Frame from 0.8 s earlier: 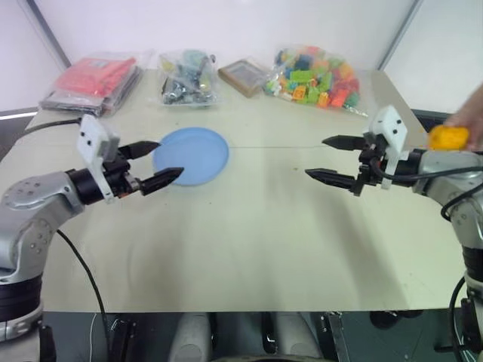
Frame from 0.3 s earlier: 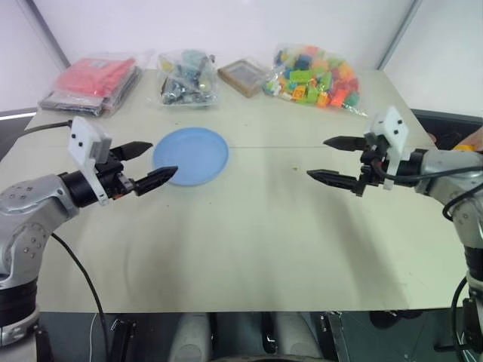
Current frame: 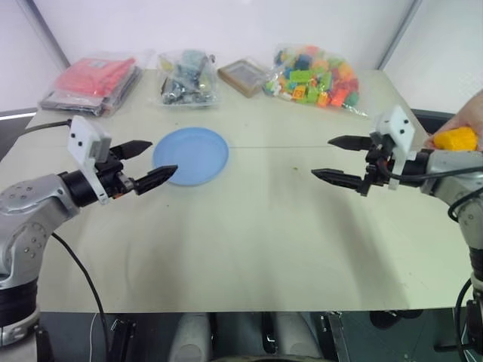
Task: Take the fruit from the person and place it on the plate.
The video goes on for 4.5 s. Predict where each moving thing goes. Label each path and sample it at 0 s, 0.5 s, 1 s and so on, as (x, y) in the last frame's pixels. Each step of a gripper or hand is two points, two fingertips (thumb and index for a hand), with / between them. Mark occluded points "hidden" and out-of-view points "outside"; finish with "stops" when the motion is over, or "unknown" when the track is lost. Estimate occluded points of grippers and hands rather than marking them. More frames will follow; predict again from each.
yellow toy bell pepper: (455, 141) (454, 137) (328, 50) (275, 50) (272, 56) (275, 57) (272, 56) (259, 66) (215, 115) (184, 152)
left gripper: (153, 143)/(178, 166) (155, 141)/(180, 165) (157, 140)/(182, 164) (158, 134)/(184, 160) (162, 135)/(188, 162) (167, 140)/(192, 167) (166, 140)/(191, 167) (151, 142)/(179, 168) (123, 156)/(156, 178) (111, 164)/(146, 184)
right gripper: (328, 142)/(311, 171) (332, 146)/(315, 175) (333, 148)/(315, 176) (320, 107)/(293, 128) (303, 80)/(271, 93) (288, 57)/(252, 64) (283, 55)/(256, 61) (267, 63)/(246, 71) (221, 111)/(204, 123) (190, 148)/(175, 161)
hand on the left: (477, 149)/(425, 144) (448, 142)/(424, 140) (332, 49)/(301, 56) (282, 49)/(247, 60) (279, 56)/(241, 68) (283, 57)/(241, 71) (285, 57)/(239, 70) (314, 75)/(282, 73) (387, 125)/(354, 113) (422, 158)/(380, 138)

